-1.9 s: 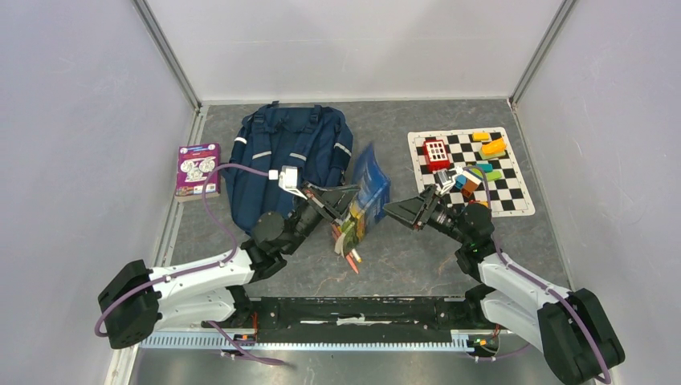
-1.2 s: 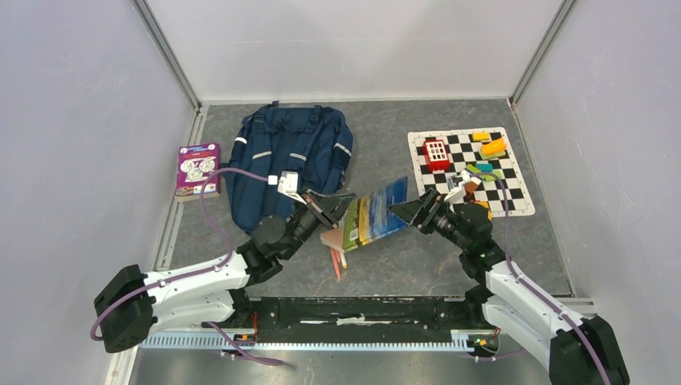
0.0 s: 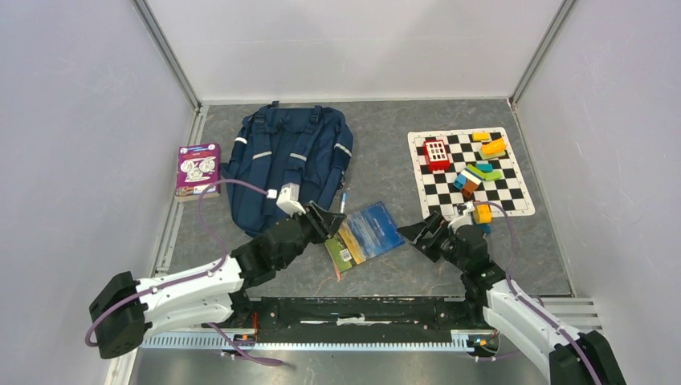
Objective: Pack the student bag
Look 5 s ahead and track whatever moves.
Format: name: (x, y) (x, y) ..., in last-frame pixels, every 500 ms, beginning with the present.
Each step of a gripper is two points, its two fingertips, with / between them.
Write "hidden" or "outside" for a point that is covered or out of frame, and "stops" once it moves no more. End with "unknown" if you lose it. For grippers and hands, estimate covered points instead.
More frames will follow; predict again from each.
blue and green book: (363, 237) (363, 237) (363, 237) (360, 238) (355, 240) (355, 250) (360, 264) (369, 244) (391, 186) (398, 191) (404, 197)
robot's left gripper: (335, 216)/(344, 214) (319, 248)/(337, 239) (326, 241)/(338, 231) (330, 235)/(330, 235) (329, 228)/(329, 228) (337, 237)/(337, 237) (345, 244)/(345, 244) (339, 232)/(349, 244) (299, 198)/(324, 217) (291, 213)/(314, 232) (291, 216)/(310, 232)
robot's right gripper: (398, 230)/(411, 242) (396, 232)/(411, 243) (396, 231)/(410, 240) (396, 229)/(411, 238) (395, 209)/(417, 207) (372, 229)/(378, 208) (367, 257)/(364, 238) (367, 249)/(367, 249) (401, 179)/(401, 179) (419, 182)/(419, 182) (419, 186)/(419, 186)

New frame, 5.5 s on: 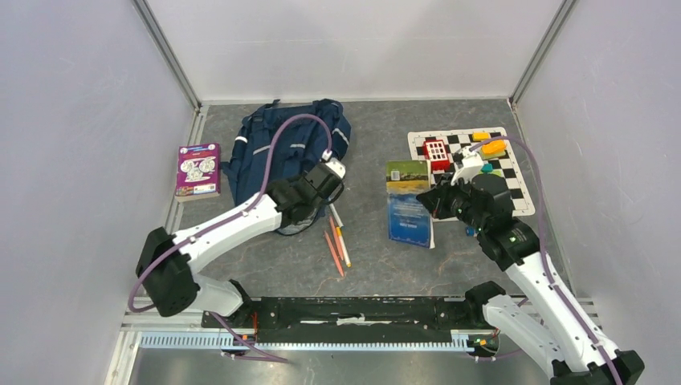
blue and green book: (410, 203) (375, 212) (341, 216) (325, 192) hidden hidden hidden hidden hidden hidden hidden
navy backpack: (287, 166) (291, 162) (295, 162) (297, 161) (298, 160) (300, 161) (303, 164) (307, 169) stops
robot's left gripper: (301, 201)/(301, 201) (309, 171)/(309, 171) (312, 176)/(312, 176) (315, 176)/(315, 176) (318, 175)/(318, 175) (320, 175)/(320, 175) (322, 178)/(322, 178) (317, 168)/(345, 184) (221, 163)/(249, 152) (168, 206)/(190, 184) (169, 201)/(192, 182)
robot's right gripper: (419, 196)/(419, 196) (374, 225)/(374, 225) (350, 213)/(350, 213) (333, 178)/(333, 178) (324, 167)/(325, 167) (318, 159)/(328, 164) (341, 167)/(359, 174) (389, 171)/(414, 177) (412, 179)/(442, 182) (407, 185)/(438, 185) (406, 184)/(437, 182)

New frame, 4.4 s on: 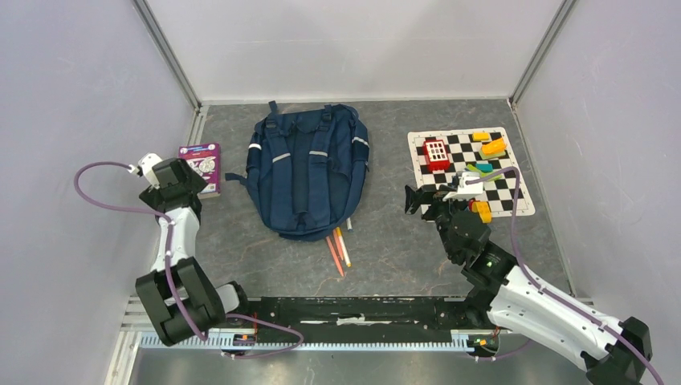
purple book: (198, 171) (198, 171) (198, 171) (200, 170) (206, 166) (210, 167) (216, 180) (222, 203) (222, 203) (223, 202) (232, 196)
robot's left gripper: (171, 205)/(192, 183) (168, 202)/(191, 183) (172, 199)/(195, 182) (178, 197)/(198, 182) (187, 182)/(187, 182) (191, 173)/(191, 173) (201, 152)/(201, 152) (237, 121)/(237, 121) (216, 188)/(241, 174) (193, 222)/(213, 202) (214, 210)/(222, 201)
robot's right gripper: (408, 184)/(439, 184) (406, 184)/(437, 182) (411, 180)/(443, 177) (413, 179)/(445, 175) (417, 178)/(449, 174) (419, 177)/(451, 175) (420, 179)/(452, 176) (417, 179)/(449, 176) (380, 198)/(408, 186) (358, 216)/(380, 200) (359, 214)/(381, 199)

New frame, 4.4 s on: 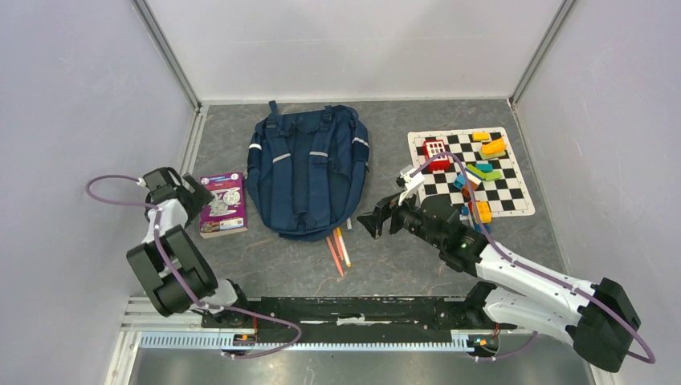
purple book: (222, 203) (231, 197) (240, 191) (240, 183) (253, 181) (295, 188) (320, 194) (319, 196) (320, 197) (320, 195) (329, 185)
robot's left gripper: (191, 220)/(210, 200) (211, 212)/(222, 200) (226, 198)/(226, 198) (229, 183)/(229, 183) (223, 175)/(223, 175) (284, 174)/(284, 174) (289, 191)/(302, 185) (285, 196)/(304, 191) (293, 196)/(302, 193) (295, 196)/(303, 194) (291, 197)/(310, 195)
robot's right gripper: (358, 215)/(380, 200) (359, 215)/(381, 199) (362, 212)/(384, 197) (364, 211)/(387, 198) (366, 213)/(390, 199) (364, 213)/(387, 201) (360, 213)/(384, 202) (341, 204)/(362, 199) (339, 200)/(356, 201) (331, 190)/(344, 191) (333, 178)/(338, 178)

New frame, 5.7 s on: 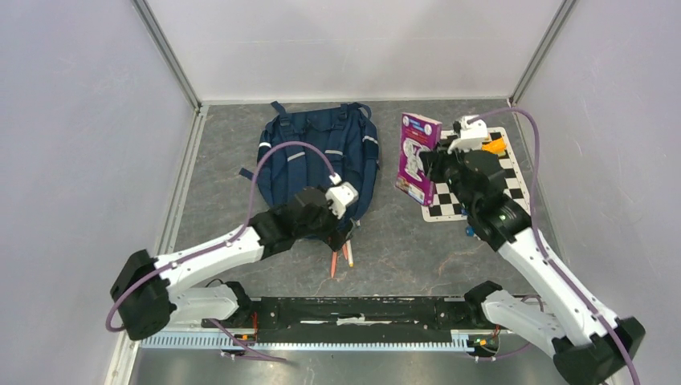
purple book: (418, 160) (432, 188) (425, 203) (384, 223) (348, 212) (336, 190) (330, 177) (327, 179) (327, 183) (326, 188) hidden
robot's left gripper: (331, 212)/(351, 234) (328, 211)/(342, 229) (326, 191)/(326, 191) (322, 169)/(322, 169) (323, 174)/(323, 174) (322, 173)/(322, 173) (325, 174)/(325, 174) (327, 177)/(327, 177) (330, 177)/(330, 177) (332, 182)/(341, 191) (299, 195)/(326, 201)
robot's right gripper: (423, 151)/(430, 150) (438, 180)/(445, 180) (431, 193)/(438, 192) (390, 217)/(395, 217) (355, 203)/(359, 204) (345, 175)/(348, 177) (342, 158)/(346, 160) (335, 161)/(340, 163) (351, 177)/(371, 180) (385, 175)/(410, 171) (365, 212)/(387, 200)

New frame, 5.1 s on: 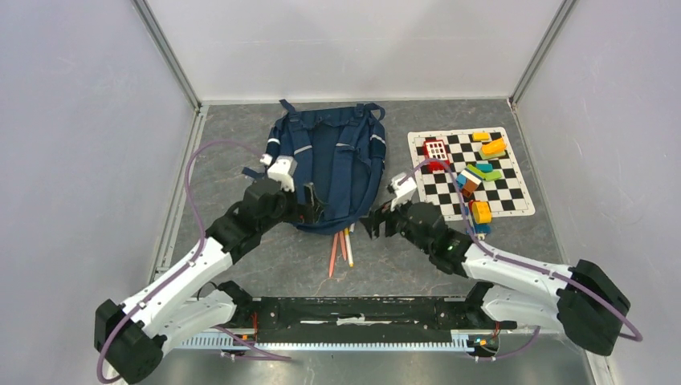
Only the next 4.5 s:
navy backpack: (325, 168) (325, 168) (325, 163) (324, 154) (323, 152) (322, 148) (320, 147) (316, 150) (306, 159) (296, 169)
white marker with blue cap: (354, 212) hidden (362, 207) (370, 193) hidden (372, 189) stops
robot's left gripper: (296, 200)/(323, 204) (283, 220)/(305, 210) (275, 213)/(296, 201) (285, 212)/(303, 199) (290, 206)/(310, 196) (287, 182)/(313, 193) (294, 180)/(314, 203) (309, 185)/(320, 200) (310, 188)/(310, 188) (307, 212)/(307, 212)
robot's right gripper: (360, 216)/(382, 204) (343, 222)/(368, 210) (361, 207)/(385, 199) (379, 181)/(400, 171) (357, 199)/(374, 195) (357, 174)/(357, 174) (364, 166)/(364, 166) (366, 160)/(366, 160) (362, 153)/(362, 153) (363, 166)/(380, 161)

